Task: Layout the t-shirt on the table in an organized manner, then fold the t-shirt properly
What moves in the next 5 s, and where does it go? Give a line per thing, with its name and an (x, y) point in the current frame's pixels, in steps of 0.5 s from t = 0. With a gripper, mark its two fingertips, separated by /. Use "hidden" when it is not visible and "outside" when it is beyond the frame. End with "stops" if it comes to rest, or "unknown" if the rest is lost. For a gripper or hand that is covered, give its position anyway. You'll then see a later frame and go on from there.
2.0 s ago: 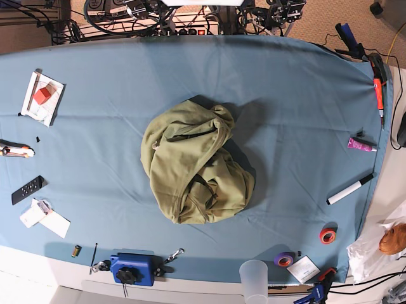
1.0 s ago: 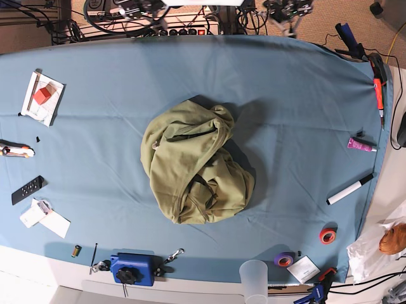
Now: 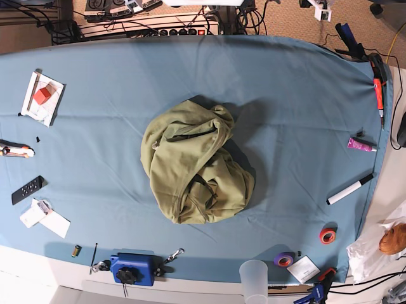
olive green t-shirt: (194, 163) (194, 163) (194, 163) (194, 163) (194, 163) (194, 163) (194, 163) (194, 164) (195, 164) (221, 176) (247, 188)
robot's left gripper: (306, 8)/(305, 8) outside (340, 28)/(340, 28) (351, 76)/(351, 76) (365, 117)/(351, 113) (309, 131)/(287, 120) (241, 140)/(222, 127) (216, 153)/(197, 141) (228, 154)/(210, 145) (212, 146)/(210, 145) (277, 216)/(275, 215)
robot's right gripper: outside outside outside (150, 20)/(149, 20) (138, 56)/(135, 57) (126, 83)/(112, 91) (110, 93)/(96, 99) (101, 101)/(87, 106) (99, 112)/(85, 117) stops

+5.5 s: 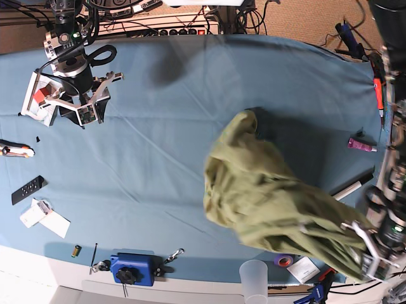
olive green t-shirt: (273, 199) (289, 194) (304, 189) (312, 186) (300, 182) (279, 172) (251, 159) (230, 149) (231, 148) (247, 159) (283, 191)
robot's left gripper: (369, 282)/(367, 281) outside (344, 273)/(342, 272) (290, 212)/(288, 211) (254, 155)/(252, 154) (190, 112)/(189, 110) (136, 118)/(135, 116) (132, 113)/(131, 111) (175, 137)/(160, 126) (243, 230)/(223, 225) (244, 193)/(227, 186)
robot's right gripper: (100, 114)/(85, 119) (110, 111)/(95, 115) (110, 112)/(95, 116) (98, 127)/(82, 130) (69, 140)/(54, 140) (51, 140)/(36, 139) outside (2, 126)/outside (12, 130)/outside (13, 126)/outside (13, 130)/outside

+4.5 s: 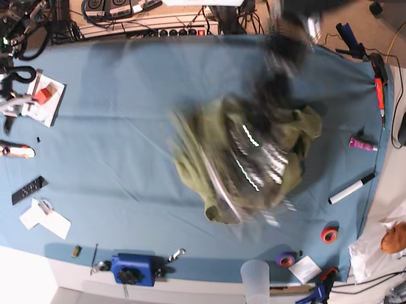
olive green t-shirt: (244, 157) (283, 191) (283, 191) (283, 191) (283, 191) (283, 191) (283, 191) (283, 191) (283, 191) (283, 191) (279, 184)
robot's left gripper: (229, 198)/(211, 192) (245, 196)/(227, 189) (252, 216)/(233, 209) (298, 217)/(286, 215) (339, 201)/(338, 201) (335, 186)/(335, 186) (333, 167)/(333, 167) (336, 191)/(315, 185) (312, 198)/(295, 193) (308, 196)/(296, 193) (265, 182)/(265, 181)

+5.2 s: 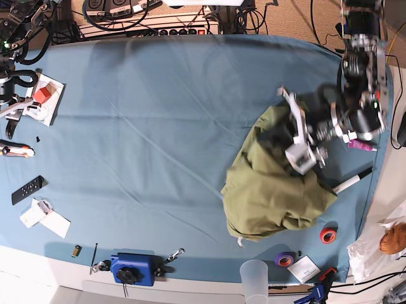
olive green t-shirt: (276, 179) (266, 171) (266, 170) (267, 170) (265, 168) (259, 166) (245, 154) (230, 142) (215, 130) stops
robot's left gripper: (258, 144)/(258, 143) (270, 152)/(261, 141) (310, 185)/(296, 177) (306, 185)/(293, 177) (303, 177)/(295, 171) (275, 213)/(274, 212) (197, 153)/(196, 152) (152, 126)/(147, 109) (229, 190)/(217, 174) (274, 170)/(261, 157) (274, 169)/(261, 156)
robot's right gripper: (15, 131)/(1, 128) (36, 136)/(23, 135) (39, 136)/(25, 135) (37, 135)/(23, 135) (37, 135)/(23, 135) (37, 135)/(23, 135) (36, 134)/(22, 134) (36, 134)/(22, 134) (51, 132)/(37, 134) (146, 113)/(134, 122) (188, 97)/(177, 109)

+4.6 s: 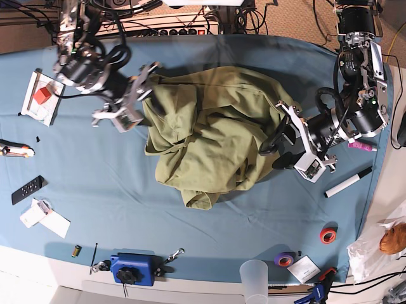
olive green t-shirt: (214, 129) (214, 129) (214, 130) (207, 131) (194, 131) (182, 132) (131, 120) (124, 118) (124, 118) (135, 134) (159, 160)
robot's left gripper: (274, 169)/(261, 156) (274, 169)/(261, 156) (273, 169)/(261, 156) (273, 158)/(260, 146) (270, 102)/(259, 91) (291, 115)/(277, 106) (254, 104)/(243, 91) (218, 105)/(207, 90) (213, 108)/(201, 94) (200, 102)/(200, 101) (279, 193)/(279, 192)
robot's right gripper: (166, 105)/(154, 116) (188, 97)/(177, 108) (167, 109)/(166, 110) (104, 126)/(103, 126) (72, 113)/(72, 113) (58, 111)/(58, 111) (20, 106)/(19, 105) (21, 106)/(20, 105) (21, 106)/(20, 105) (30, 116)/(30, 116) (36, 159)/(35, 159)

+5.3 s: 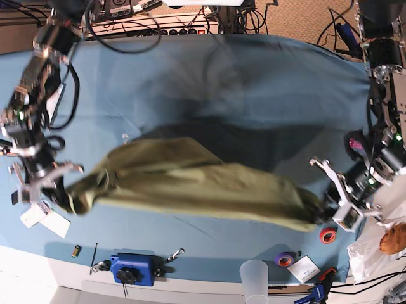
olive green t-shirt: (190, 185) (219, 234) (232, 269) (234, 260) (237, 256) (246, 245) (249, 225) (239, 194) (208, 157) (93, 133) (51, 130)
robot's left gripper: (316, 226)/(316, 226) (346, 265)/(345, 264) outside (399, 293)/(399, 293) (397, 283)/(397, 283) outside outside outside outside outside outside
robot's right gripper: (65, 195)/(64, 195) (72, 276)/(72, 275) (66, 303)/(65, 302) outside outside (49, 295)/(48, 295) (46, 272)/(46, 272) (28, 238)/(27, 238) (4, 189)/(3, 189) outside (86, 197)/(86, 197)

